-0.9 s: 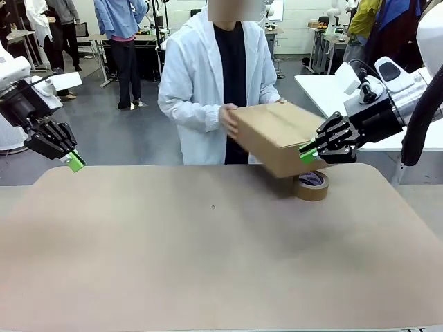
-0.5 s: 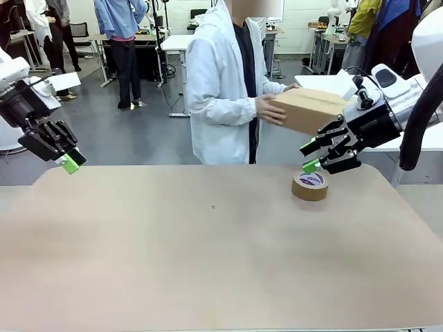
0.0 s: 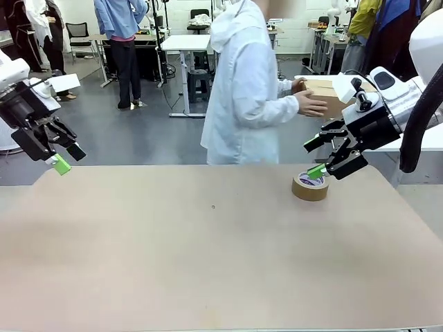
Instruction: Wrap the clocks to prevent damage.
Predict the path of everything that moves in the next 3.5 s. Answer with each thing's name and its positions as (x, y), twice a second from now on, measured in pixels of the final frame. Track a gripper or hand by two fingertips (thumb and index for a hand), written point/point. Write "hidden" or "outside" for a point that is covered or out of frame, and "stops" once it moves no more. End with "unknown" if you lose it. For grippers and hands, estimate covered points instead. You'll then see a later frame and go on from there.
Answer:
brown cardboard box: (335, 99) (354, 101) (374, 105) (385, 108) stops
hand on the left: (314, 92)/(327, 103) (343, 98)/(357, 106) (352, 103)/(368, 113) (360, 105)/(376, 116) stops
hand on the right: (305, 80)/(309, 86) (332, 81)/(334, 89) (344, 87)/(347, 94) (347, 91)/(352, 98) stops
robot's left gripper: (68, 172)/(83, 160) (67, 171)/(83, 158) (70, 164)/(84, 152) (62, 134)/(76, 125) outside/(11, 96) outside stops
robot's right gripper: (307, 150)/(310, 176) (307, 150)/(310, 175) (309, 146)/(315, 169) (345, 117)/(376, 130) (396, 108)/(425, 121) (423, 102)/outside stops

